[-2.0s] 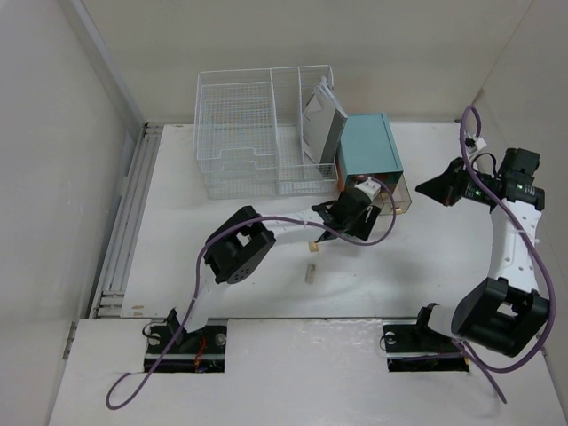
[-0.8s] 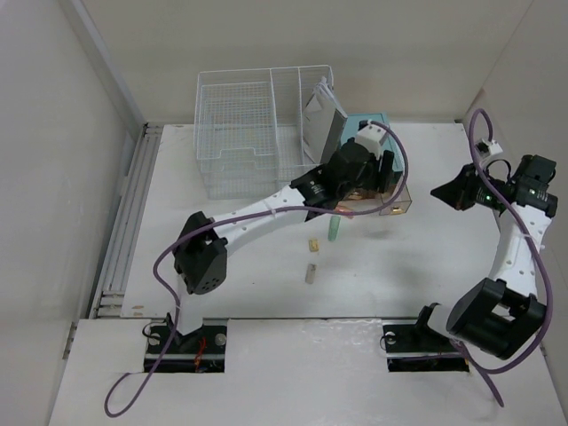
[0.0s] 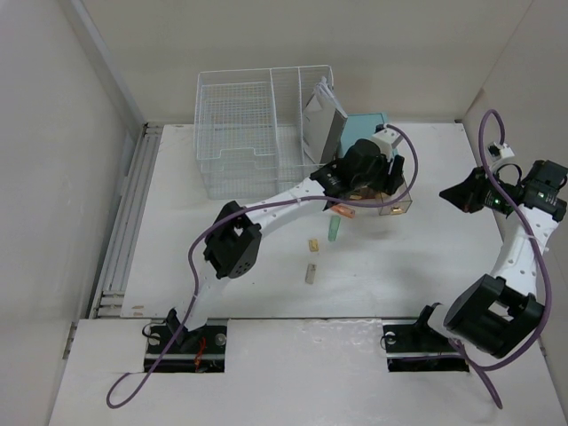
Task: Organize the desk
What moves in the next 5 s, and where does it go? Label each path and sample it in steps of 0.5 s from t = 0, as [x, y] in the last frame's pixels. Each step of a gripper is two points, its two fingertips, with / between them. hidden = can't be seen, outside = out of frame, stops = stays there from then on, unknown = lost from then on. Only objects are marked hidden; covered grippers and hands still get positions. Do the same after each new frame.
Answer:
clear drawer with gold handle: [392, 195] [392, 195] [392, 195] [392, 195] [391, 193] [388, 186] [386, 180] stops
robot's left gripper: [385, 172]/[401, 181] [386, 176]/[402, 185] [386, 170]/[406, 181] [365, 180]/[374, 184] [335, 222]/[356, 234] [333, 212]/[349, 230] [329, 208]/[349, 224] [350, 198]/[368, 203] [357, 214]/[370, 212] [352, 222]/[362, 216] [357, 208]/[364, 200]
robot's right gripper: [441, 192]/[441, 192] [440, 193]/[440, 193] [439, 193]/[439, 193] [423, 198]/[423, 198] [404, 220]/[404, 220] [399, 207]/[399, 207] [395, 192]/[395, 192] [391, 188]/[391, 188] [391, 188]/[391, 188] [414, 190]/[417, 187] [413, 202]/[416, 199]

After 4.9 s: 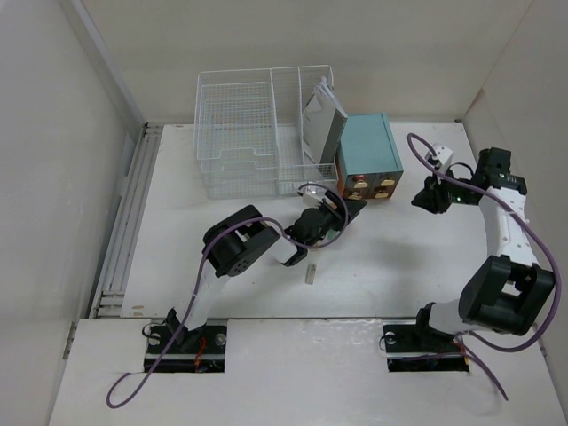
clear drawer with gold handle: [356, 193] [356, 193] [356, 193] [356, 193] [356, 193] [356, 193] [357, 199] [359, 210] stops
orange highlighter: hidden [343, 211] [343, 211] [343, 211] [343, 211] [343, 211] hidden [339, 223] stops
robot's left gripper: [358, 210]/[365, 202] [359, 197]/[366, 187] [352, 204]/[360, 193] [352, 200]/[359, 188] [349, 202]/[355, 192] [352, 198]/[355, 193] [355, 208]/[357, 204] [358, 231]/[359, 229] [354, 247]/[362, 239] [332, 242]/[349, 239] [292, 262]/[311, 260]
robot's right gripper: [412, 201]/[415, 198] [420, 199]/[423, 194] [420, 200]/[423, 196] [422, 202]/[425, 198] [421, 208]/[424, 204] [420, 211]/[422, 207] [420, 211]/[423, 206] [421, 210]/[423, 206] [419, 213]/[425, 203] [422, 207]/[429, 194] [389, 153]/[394, 144]

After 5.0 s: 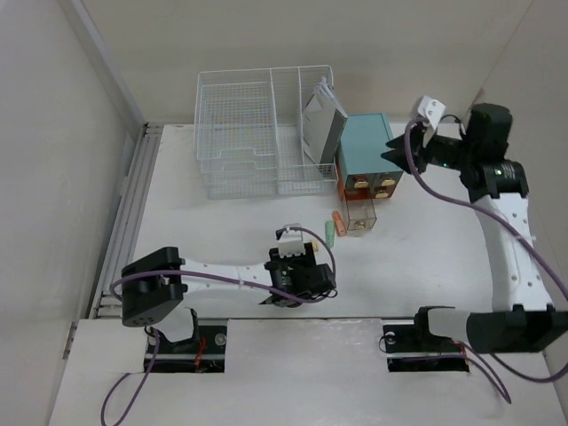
grey eraser: hidden hidden hidden hidden [271, 277] [259, 275] [257, 274] [255, 274] [255, 274] [271, 276] hidden
robot's left gripper: [290, 264]/[308, 261] [293, 275]/[311, 276] [306, 269]/[319, 271] [302, 285]/[306, 286] [271, 273]/[274, 272] [259, 271]/[263, 270] [257, 269]/[260, 268] [255, 269]/[258, 269] [254, 269]/[258, 268] [271, 271]/[275, 271] [301, 238]/[305, 238]
robot's right gripper: [381, 155]/[386, 145] [338, 191]/[347, 178] [348, 190]/[357, 178] [350, 188]/[360, 178] [325, 233]/[336, 219] [313, 258]/[323, 245] [302, 250]/[314, 240] [306, 247]/[319, 237] [313, 243]/[315, 242] [315, 218]/[317, 216] [359, 192]/[362, 191]

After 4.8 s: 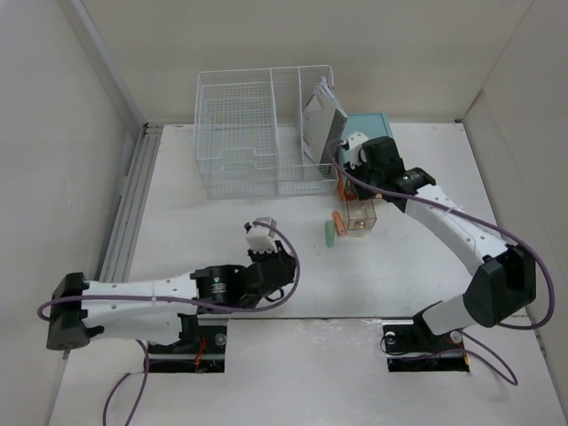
clear drawer with gold handle: [359, 213] [359, 213] [359, 213] [359, 213] [359, 213] [359, 213] [359, 213] [359, 213] [359, 210] [357, 201] [356, 194]
robot's left gripper: [291, 258]/[295, 258] [325, 207]/[329, 207] [347, 206]/[351, 206] [360, 198]/[363, 199] [352, 194]/[369, 198] [361, 202]/[364, 203] [358, 230]/[364, 233] [350, 234]/[365, 241] [349, 223]/[366, 229] [345, 213]/[362, 218] [343, 205]/[360, 208]
robot's right gripper: [351, 189]/[354, 187] [362, 200]/[365, 199] [362, 208]/[372, 203] [389, 195]/[389, 195] [388, 199]/[390, 198] [399, 199]/[402, 199] [380, 210]/[387, 213] [381, 201]/[388, 207] [382, 193]/[389, 199] [378, 194]/[383, 200] [375, 206]/[377, 208]

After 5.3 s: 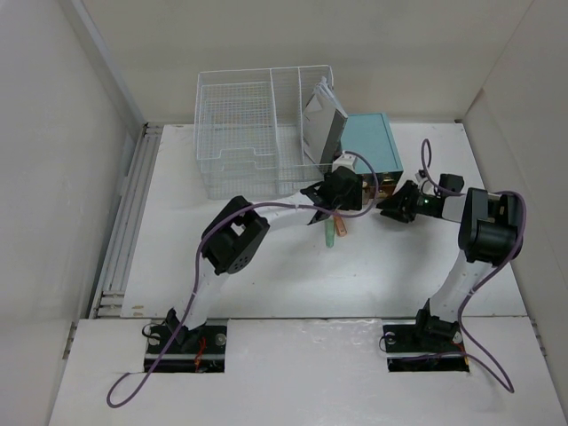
clear drawer with gold handle: [381, 191] [381, 191] [381, 191] [381, 191] [381, 191] [381, 196] [383, 206] stops
robot's left gripper: [342, 198]/[359, 200] [342, 197]/[358, 199] [341, 197]/[358, 198] [341, 196]/[357, 197] [340, 196]/[357, 196] [339, 194]/[356, 193] [339, 194]/[356, 193] [339, 195]/[356, 195] [345, 210]/[364, 212] [333, 222]/[339, 222] [320, 237]/[335, 239]
robot's right gripper: [377, 205]/[381, 211] [378, 195]/[382, 201] [378, 190]/[381, 197] [379, 192]/[381, 197] [379, 193]/[381, 198] [381, 201]/[383, 206] [385, 220]/[387, 224] [383, 233]/[387, 240] [386, 231]/[387, 232] [360, 201]/[360, 201] [359, 163]/[372, 149]

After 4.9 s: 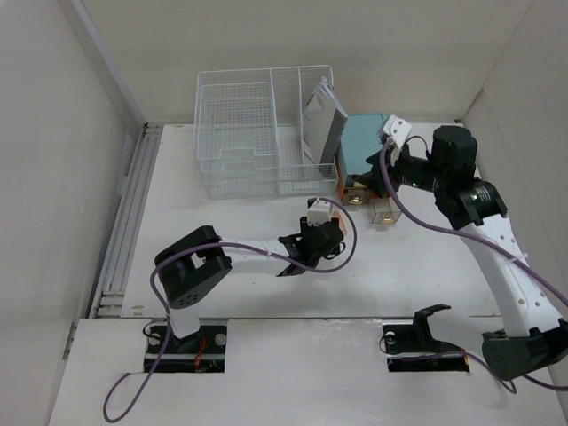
green highlighter: hidden hidden hidden [304, 241] [293, 247] [287, 251] [309, 241] [343, 222] hidden hidden hidden
orange highlighter: [339, 223] hidden hidden [339, 223] hidden [339, 223] hidden hidden hidden [383, 203] [388, 201]
robot's left gripper: [320, 236]/[335, 238] [324, 232]/[335, 234] [322, 233]/[330, 234] [300, 244]/[308, 244] [286, 251]/[294, 251] [282, 256]/[290, 255] [285, 255]/[293, 255] [333, 226]/[342, 227] [366, 198]/[374, 200] [366, 200]/[374, 201] [376, 195]/[384, 197]
robot's right gripper: [356, 175]/[367, 159] [365, 164]/[371, 159] [378, 166]/[382, 164] [339, 219]/[351, 208] [339, 239]/[350, 230] [334, 235]/[346, 226] [337, 231]/[342, 227] [362, 196]/[368, 192] [382, 198]/[389, 195] [382, 206]/[394, 200] [409, 193]/[409, 193]

